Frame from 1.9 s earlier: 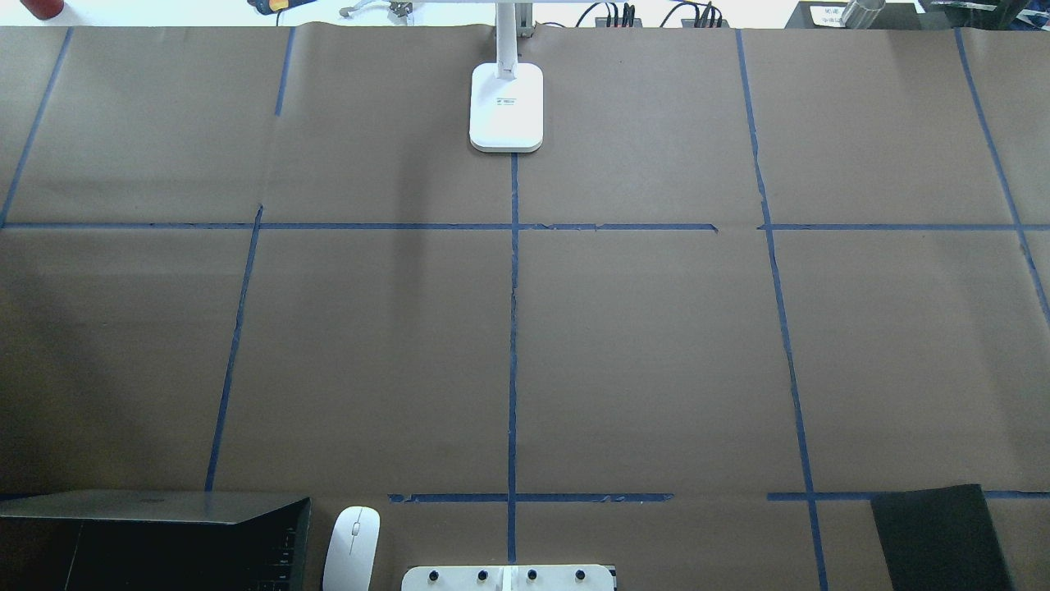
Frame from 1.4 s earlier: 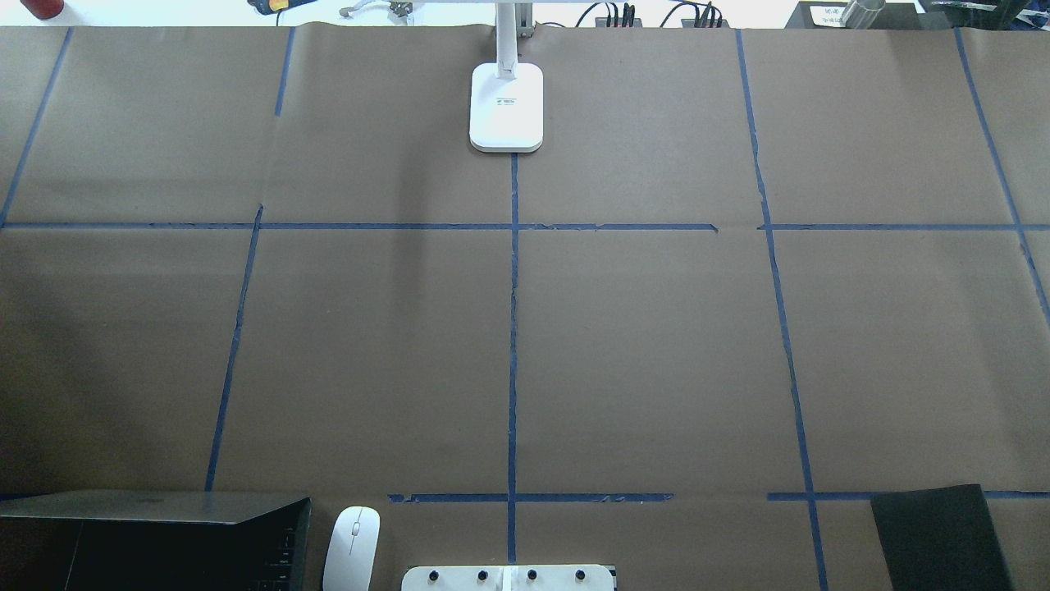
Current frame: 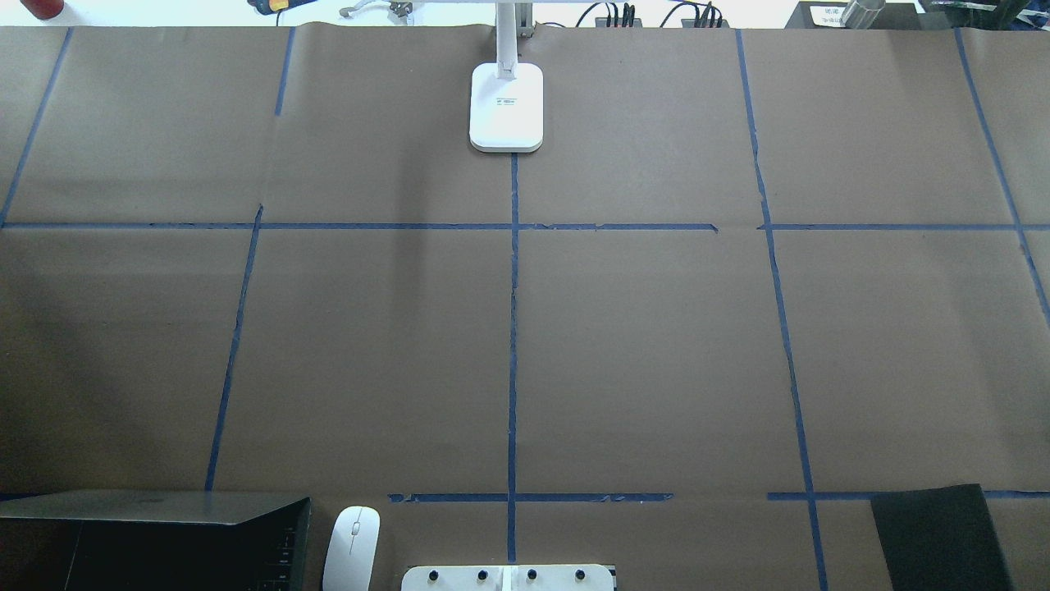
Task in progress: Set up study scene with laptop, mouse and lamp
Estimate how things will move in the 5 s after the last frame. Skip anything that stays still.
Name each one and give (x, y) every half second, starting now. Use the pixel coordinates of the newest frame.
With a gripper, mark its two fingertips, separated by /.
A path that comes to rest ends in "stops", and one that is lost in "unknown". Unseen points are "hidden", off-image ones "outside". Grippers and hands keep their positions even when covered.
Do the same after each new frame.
grey laptop: (157, 545) (157, 545) (157, 545) (157, 545) (157, 545) (157, 545) (157, 545) (157, 545) (159, 548) (150, 542) (159, 507)
robot's left gripper: outside outside outside/(21, 379) (10, 528)/(83, 437) (41, 541)/(97, 448) (50, 557)/(103, 464) (63, 572)/(112, 479) (77, 584)/(123, 496) (98, 550)/(113, 519) (72, 487)/(74, 482) (61, 427)/(62, 422)

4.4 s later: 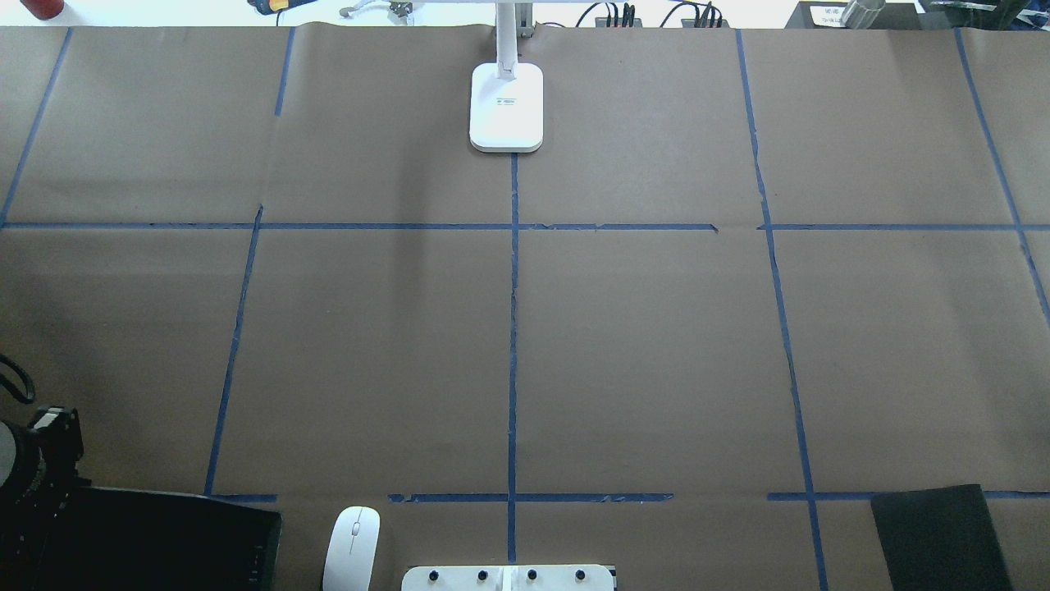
grey laptop: (149, 545) (156, 513) (198, 447) (244, 357) (307, 310) (381, 302) (434, 281) (452, 264) (459, 256) stops
robot's left gripper: (77, 495)/(79, 490) (59, 434)/(60, 430) (92, 356)/(94, 351) (159, 266)/(159, 261) (245, 215)/(246, 211) (346, 209)/(346, 205) (424, 191)/(424, 187) (444, 178)/(444, 174) (458, 173)/(458, 168) (454, 183)/(458, 144) (424, 197)/(439, 126)

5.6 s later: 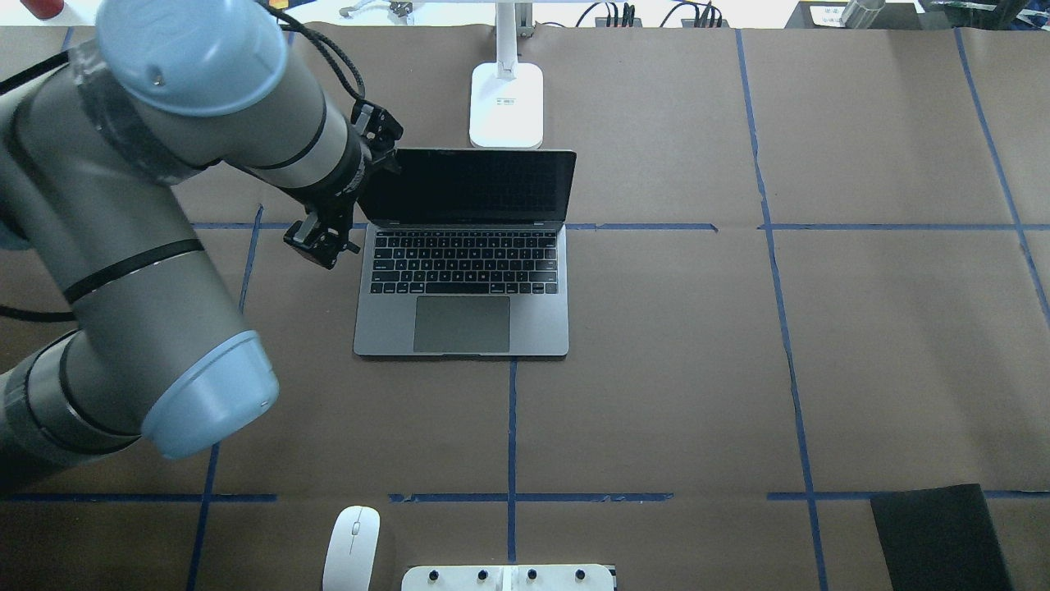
black mouse pad: (942, 542) (942, 542) (942, 542) (942, 542) (942, 542) (942, 542) (942, 542) (940, 542) (932, 541) (921, 537) (866, 509)
robot's left gripper: (354, 244)/(391, 173) (312, 269)/(362, 203) (290, 306)/(349, 247) (303, 341)/(367, 286) (301, 356)/(368, 303) stops
robot's right gripper: outside outside (1003, 357)/outside (953, 424)/(1021, 435) (940, 481)/(1010, 488) (945, 511)/(1014, 514) (952, 524)/(1020, 530) (955, 530)/(1003, 534) (971, 532)/(990, 534) (967, 527)/(968, 528) (903, 502)/(903, 502)

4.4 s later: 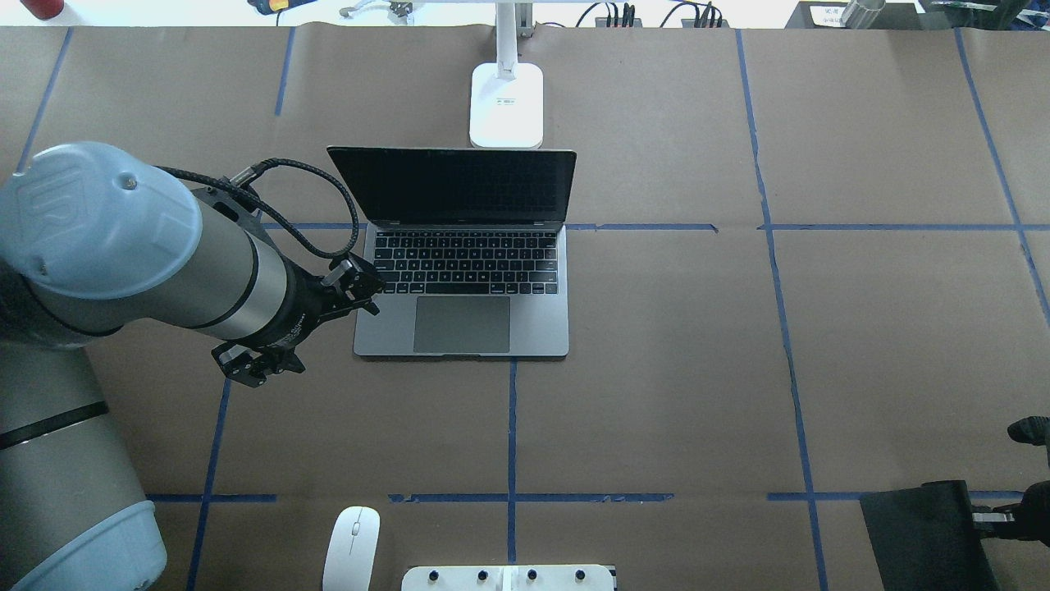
black mouse pad: (927, 540) (872, 512) (817, 484) (762, 447) (708, 386) (674, 333) (659, 304) stops
robot's left gripper: (302, 361)/(370, 309) (303, 362)/(370, 309) (304, 361)/(371, 309) (305, 361)/(372, 309) (305, 361)/(373, 308) (306, 361)/(373, 308) (305, 360)/(373, 307) (304, 361)/(372, 308) (302, 428)/(376, 390) (306, 528)/(382, 507) (302, 568)/(376, 555)
robot's right gripper: (970, 529)/(971, 529) (910, 505)/(911, 505) (850, 471)/(851, 471) (801, 425)/(802, 425) (746, 362)/(747, 362) (710, 309)/(710, 309) (697, 284)/(698, 284) (687, 269)/(708, 274) (701, 227)/(755, 245) (733, 178)/(792, 206) (749, 164)/(814, 193)

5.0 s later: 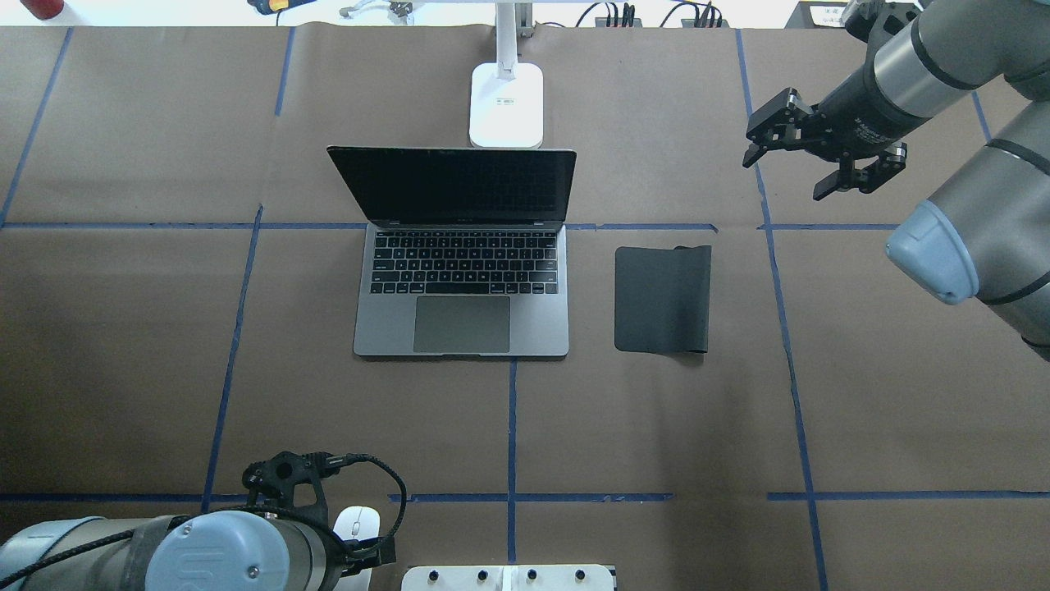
white computer mouse: (351, 550) (351, 550) (351, 550) (351, 550) (351, 550) (355, 549) (353, 522) (416, 467) (519, 401) (612, 335) (659, 304)
robot's left gripper: (302, 567)/(376, 553) (318, 573)/(388, 561) (319, 562)/(388, 556) (317, 553)/(386, 553) (317, 556)/(386, 556) (336, 556)/(381, 556) (333, 529)/(380, 528) (385, 470)/(432, 465) (488, 407)/(533, 404) (588, 335)/(631, 331) (641, 301)/(683, 295)
robot's right gripper: (748, 164)/(812, 193) (758, 162)/(824, 190) (761, 159)/(827, 188) (762, 159)/(829, 187) (760, 163)/(827, 190) (760, 162)/(826, 189) (762, 159)/(828, 186) (794, 158)/(862, 180) (896, 193)/(967, 202) (948, 212)/(1020, 218) (961, 216)/(1033, 222)

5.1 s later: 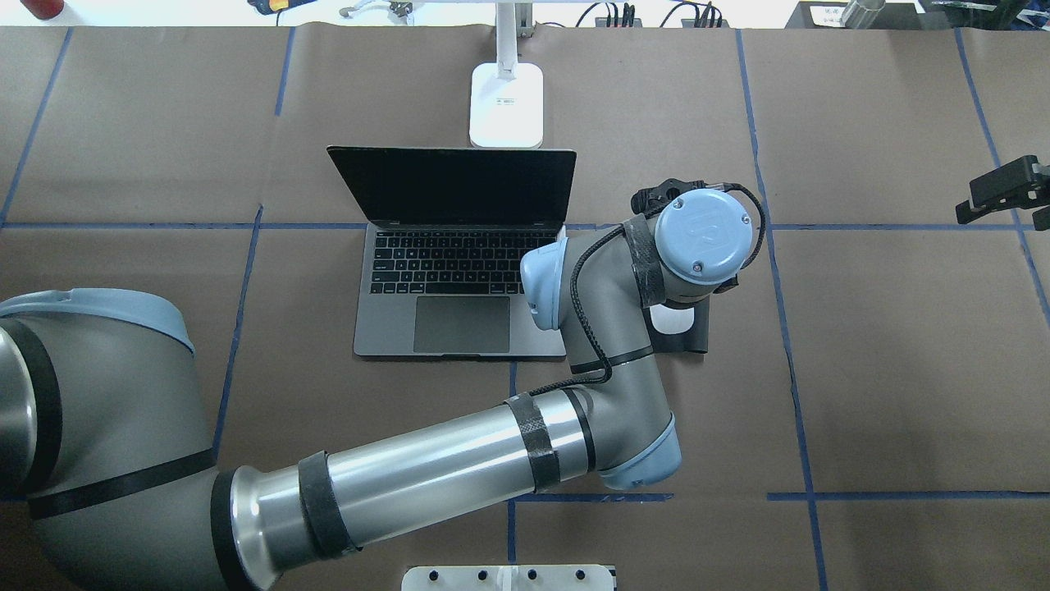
robot's left gripper: (646, 298)/(688, 292) (645, 296)/(686, 291) (635, 291)/(697, 282) (609, 280)/(671, 269) (515, 314)/(580, 303) (353, 332)/(423, 334) (152, 314)/(225, 326) outside outside outside outside
robot's right gripper: (962, 216)/(1034, 222) (962, 216)/(1035, 222) (961, 216)/(1033, 222) (952, 224)/(1025, 228) (948, 231)/(1022, 231) (1032, 230)/outside outside outside outside outside outside

